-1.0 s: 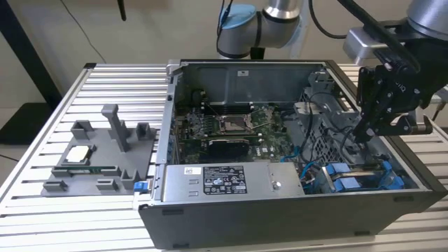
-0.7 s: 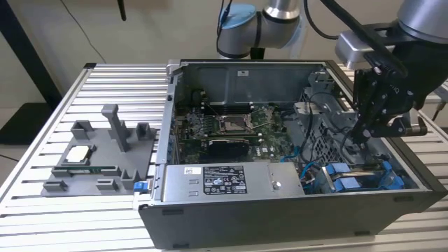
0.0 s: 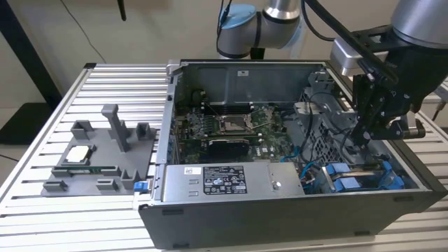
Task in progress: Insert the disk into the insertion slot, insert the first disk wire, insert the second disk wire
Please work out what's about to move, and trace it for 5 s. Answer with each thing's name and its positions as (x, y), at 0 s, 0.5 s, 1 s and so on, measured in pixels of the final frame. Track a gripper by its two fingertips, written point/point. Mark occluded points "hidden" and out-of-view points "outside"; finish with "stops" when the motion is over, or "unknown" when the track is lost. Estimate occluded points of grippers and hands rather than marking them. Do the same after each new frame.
gripper: (358, 138)/(360, 141) (358, 138)/(359, 141) (357, 139)/(359, 142) (357, 141)/(359, 144) (356, 143)/(357, 146) (355, 146)/(357, 149) (355, 150)/(357, 153) (356, 153)/(358, 157) (357, 156)/(358, 159) (358, 157)/(360, 160) (361, 158)/(362, 161)

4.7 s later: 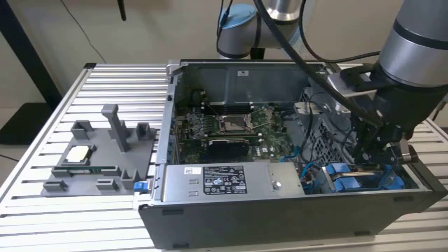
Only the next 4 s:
gripper: (359, 157)/(361, 160) (361, 158)/(363, 161) (361, 158)/(363, 162) (361, 159)/(363, 162) (360, 160)/(362, 163) (359, 162)/(361, 165) (360, 157)/(364, 164) (366, 148)/(370, 155) (371, 141)/(376, 148)

